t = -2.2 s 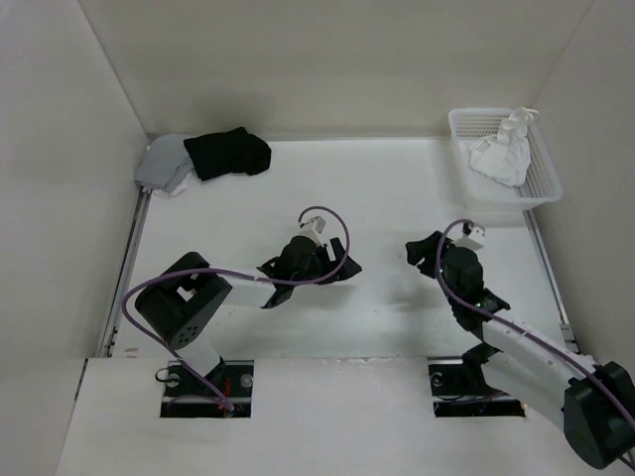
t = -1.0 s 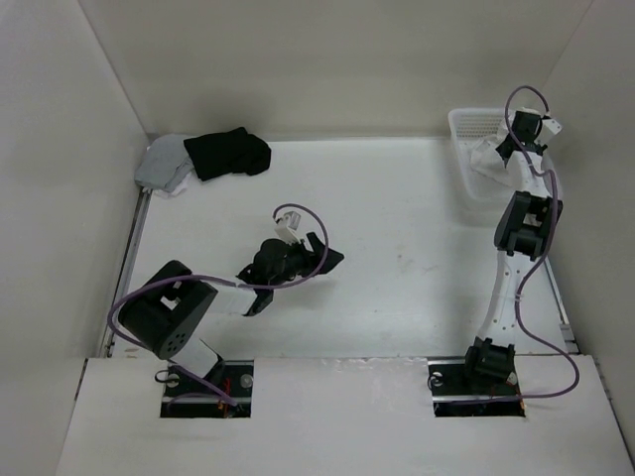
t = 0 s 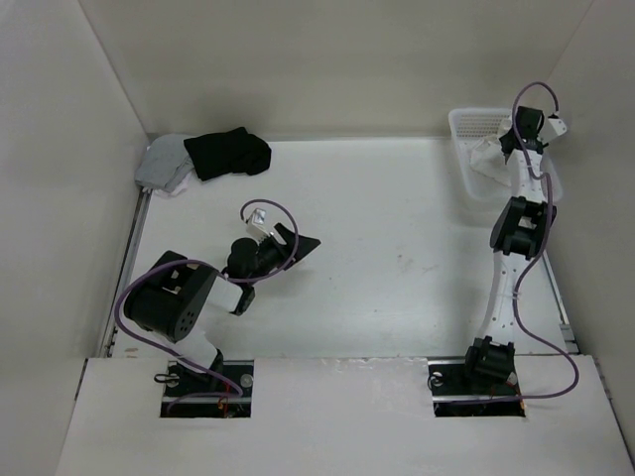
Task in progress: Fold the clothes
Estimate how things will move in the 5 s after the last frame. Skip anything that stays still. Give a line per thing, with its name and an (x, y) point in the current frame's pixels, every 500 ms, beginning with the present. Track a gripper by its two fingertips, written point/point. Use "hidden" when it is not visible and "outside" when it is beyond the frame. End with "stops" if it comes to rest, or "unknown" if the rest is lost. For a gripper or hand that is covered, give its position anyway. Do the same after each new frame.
white camisole: (503, 154) (502, 154) (500, 156) (499, 156) (499, 157) (503, 156) (500, 160) (405, 208) (334, 243) stops
robot's left gripper: (307, 247)/(318, 240) (301, 247)/(311, 239) (299, 248)/(309, 240) (295, 256)/(302, 245) (300, 259)/(309, 249) (301, 260)/(309, 250) (301, 260)/(310, 250) (300, 245)/(308, 237) (256, 235)/(272, 227) (275, 280)/(293, 277) (288, 275)/(297, 274)
robot's right gripper: (513, 144)/(518, 154) (507, 158)/(507, 158) (492, 157)/(502, 165) (494, 169)/(494, 169) (525, 160)/(539, 171) (511, 174)/(520, 178) (517, 161)/(517, 161) (509, 35)/(509, 35) (391, 255)/(401, 259) (358, 279)/(364, 280) (353, 277)/(364, 278)

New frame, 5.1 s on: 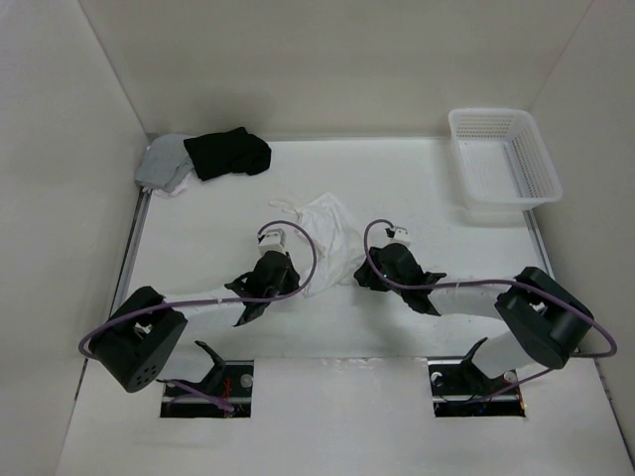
white camisole: (330, 241) (338, 236) (353, 217) (346, 197) (335, 228) (331, 237) (331, 237) (331, 237) (326, 241) stops
robot's left gripper: (295, 275)/(298, 274) (278, 226)/(281, 225) (270, 174)/(272, 172) (256, 183)/(257, 182) (251, 278)/(255, 269) (252, 282)/(261, 276) (254, 269)/(267, 264) (268, 266)/(272, 265) (260, 258)/(263, 257) (261, 265)/(264, 263) (261, 265)/(264, 264)
robot's right gripper: (356, 274)/(364, 275) (369, 238)/(369, 238) (377, 178)/(377, 178) (372, 190)/(372, 190) (369, 271)/(381, 270) (385, 282)/(390, 283) (385, 283)/(391, 285) (388, 281)/(396, 284) (382, 295)/(392, 298) (371, 305)/(376, 307) (371, 307)/(371, 307)

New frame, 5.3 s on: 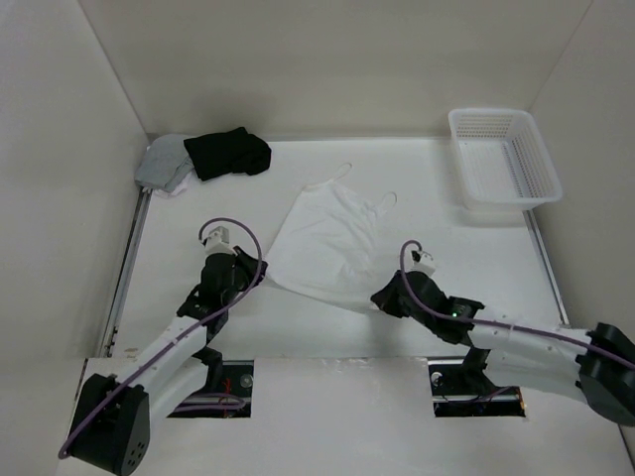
white camisole: (327, 244) (320, 232) (322, 201) (324, 182) (325, 225) (326, 258) (329, 259) (337, 238) stops
robot's left gripper: (262, 263)/(264, 262) (221, 187)/(223, 186) (234, 178)/(236, 177) (237, 116)/(239, 114) (252, 216)/(254, 214) (257, 278)/(259, 276) (264, 233)/(267, 231) (285, 185)/(290, 180) (262, 235)/(269, 229) (265, 251)/(271, 247) (267, 250)/(270, 248)
robot's right gripper: (372, 297)/(372, 297) (424, 209)/(424, 209) (412, 167)/(412, 167) (402, 100)/(402, 100) (390, 217)/(390, 217) (377, 312)/(377, 312) (395, 261)/(395, 261) (404, 215)/(406, 216) (388, 249)/(388, 249) (387, 278)/(393, 281) (383, 286)/(390, 290)

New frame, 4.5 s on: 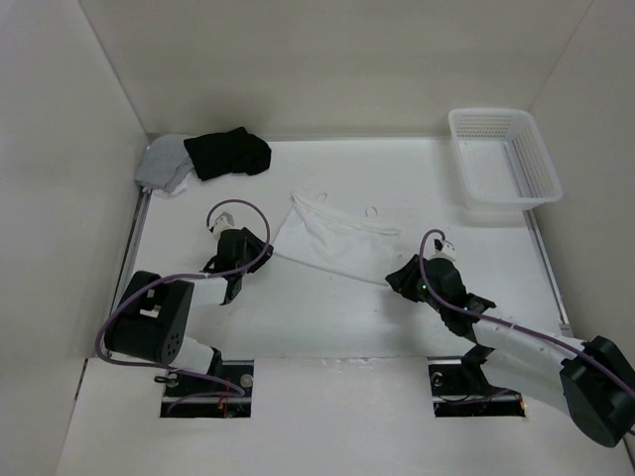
white camisole: (336, 242) (336, 242) (336, 242) (331, 253) (314, 286) (310, 293) (317, 275) (322, 264) (324, 267) stops
robot's left gripper: (264, 252)/(271, 247) (267, 250)/(270, 248) (267, 250)/(270, 248) (267, 243)/(268, 242) (231, 242)/(232, 241) (244, 260)/(246, 258) (254, 222)/(256, 220) (251, 248)/(252, 247) (256, 284)/(258, 282) (257, 275)/(261, 272) (275, 262)/(281, 259)
robot's right gripper: (387, 277)/(393, 279) (383, 286)/(391, 290) (387, 282)/(389, 283) (384, 280)/(384, 280) (405, 282)/(405, 282) (394, 265)/(394, 265) (382, 221)/(382, 221) (392, 253)/(392, 253) (388, 279)/(388, 279) (386, 271)/(386, 271) (381, 255)/(381, 255)

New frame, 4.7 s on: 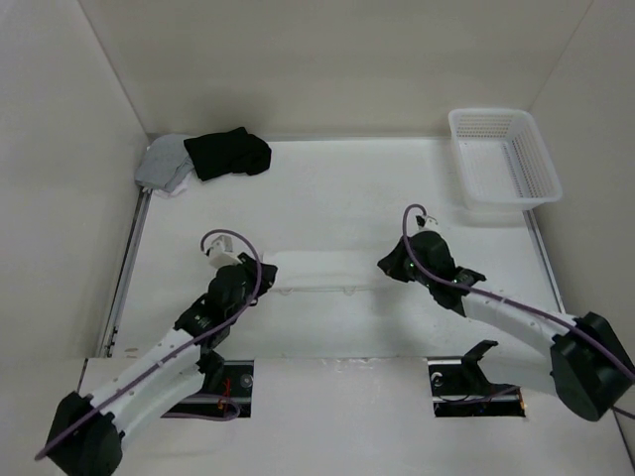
white camisole: (326, 271) (326, 271) (326, 271) (326, 271) (342, 274) (332, 271) (325, 271) stops
robot's left gripper: (269, 270)/(274, 266) (272, 259)/(277, 256) (270, 250)/(276, 247) (267, 248)/(273, 245) (276, 256)/(282, 253) (278, 255)/(285, 252) (269, 255)/(274, 252) (289, 262)/(296, 259) (309, 259)/(317, 257) (294, 262)/(301, 259) (276, 246)/(289, 241)
robot's right gripper: (379, 262)/(379, 262) (381, 255)/(381, 255) (384, 261)/(392, 266) (376, 268)/(376, 269) (396, 267)/(396, 267) (354, 250)/(354, 250) (300, 258)/(310, 259) (326, 262)/(326, 262) (337, 254)/(337, 254) (341, 254)/(341, 254) (351, 232)/(359, 234)

